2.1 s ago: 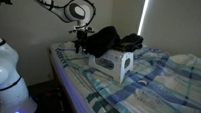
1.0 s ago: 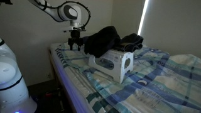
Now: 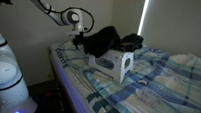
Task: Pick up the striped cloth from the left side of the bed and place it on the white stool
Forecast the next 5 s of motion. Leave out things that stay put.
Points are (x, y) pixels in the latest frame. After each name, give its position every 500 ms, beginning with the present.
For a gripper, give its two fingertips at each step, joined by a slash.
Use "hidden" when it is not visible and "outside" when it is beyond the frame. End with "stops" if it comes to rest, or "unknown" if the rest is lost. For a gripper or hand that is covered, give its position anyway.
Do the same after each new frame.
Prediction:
gripper: (85, 50)/(78, 49) (87, 50)/(80, 49) (92, 48)/(85, 48) (98, 47)/(91, 47) (102, 47)/(96, 48) (103, 47)/(98, 48) (102, 46)/(101, 46) (102, 46)/(102, 46) (102, 42)/(102, 42) (103, 37)/(102, 38) (102, 39)/(102, 39)

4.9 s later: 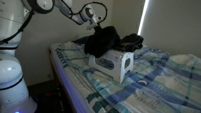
gripper: (103, 38)/(103, 38) (100, 43)/(97, 44) (100, 48)/(94, 49) (100, 51)/(96, 52) (98, 52)/(98, 52) (98, 52)/(97, 52) (100, 52)/(95, 52) (101, 51)/(95, 52) (101, 54)/(97, 54) (100, 53)/(100, 53) (101, 45)/(101, 45)

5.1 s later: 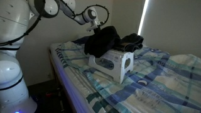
blue striped towel: hidden hidden hidden (110, 37) (110, 33) (112, 28) (116, 22) (117, 19) (123, 21) (130, 26) (130, 39)
gripper: (101, 43)/(101, 44) (104, 35)/(103, 35) (107, 32)/(107, 32) (107, 25)/(107, 25) (107, 17)/(106, 17) (111, 8)/(111, 8) outside outside outside outside (125, 28)/(125, 28)

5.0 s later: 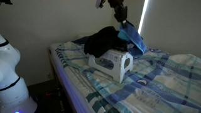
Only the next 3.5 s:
blue striped towel: (130, 39) (119, 41) (118, 41) (115, 41) stops
black garment: (101, 41) (97, 47) (96, 47) (94, 46) stops
gripper: (125, 28)/(125, 28) (108, 43)/(108, 43) (108, 43)/(105, 42) (103, 34)/(98, 34) (99, 27)/(93, 28) (100, 31)/(94, 31) (100, 32)/(95, 32) (101, 32)/(95, 32)

